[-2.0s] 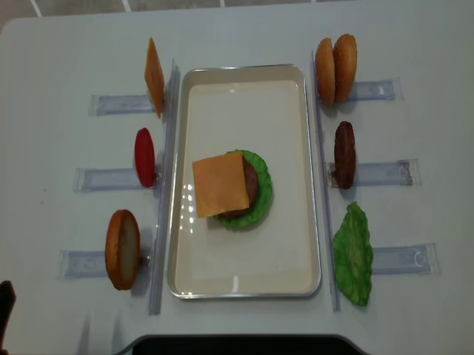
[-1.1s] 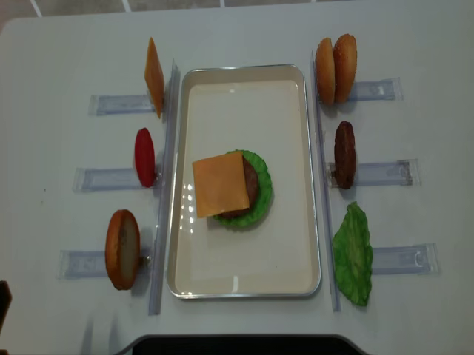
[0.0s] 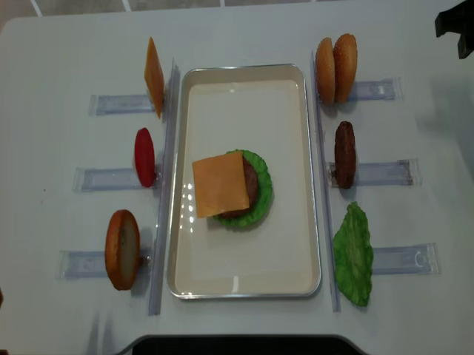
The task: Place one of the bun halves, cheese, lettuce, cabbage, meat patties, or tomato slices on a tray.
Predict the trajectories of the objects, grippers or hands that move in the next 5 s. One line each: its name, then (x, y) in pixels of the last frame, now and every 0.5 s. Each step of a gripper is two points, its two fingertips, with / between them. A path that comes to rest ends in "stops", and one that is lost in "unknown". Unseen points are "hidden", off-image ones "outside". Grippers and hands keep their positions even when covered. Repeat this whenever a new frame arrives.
sesame top bun half: (325, 72) (325, 72) (325, 72) (325, 72) (325, 72) (325, 72) (325, 72) (325, 72) (326, 69) (315, 47) (289, 130)
right gripper: (461, 58)/(473, 52) (400, 57)/(419, 51) (339, 57)/(364, 49) (306, 57)/(333, 49) (308, 58)/(336, 50) (310, 60)/(338, 51) (317, 59)/(343, 50) (312, 70)/(339, 61) (316, 72)/(337, 67) (306, 47)/(327, 43) (278, 133)/(302, 129)

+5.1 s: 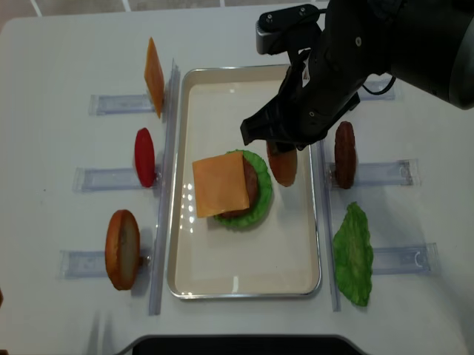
sesame top bun half: (282, 150) (208, 137) (215, 164) (218, 176) (224, 177) (228, 178) stops
right gripper: (272, 153)/(295, 150) (203, 135)/(215, 144) (210, 163)/(223, 169) (214, 172)/(229, 181) (223, 162)/(240, 169) (283, 111)/(303, 111) (356, 53)/(380, 46) outside outside outside outside

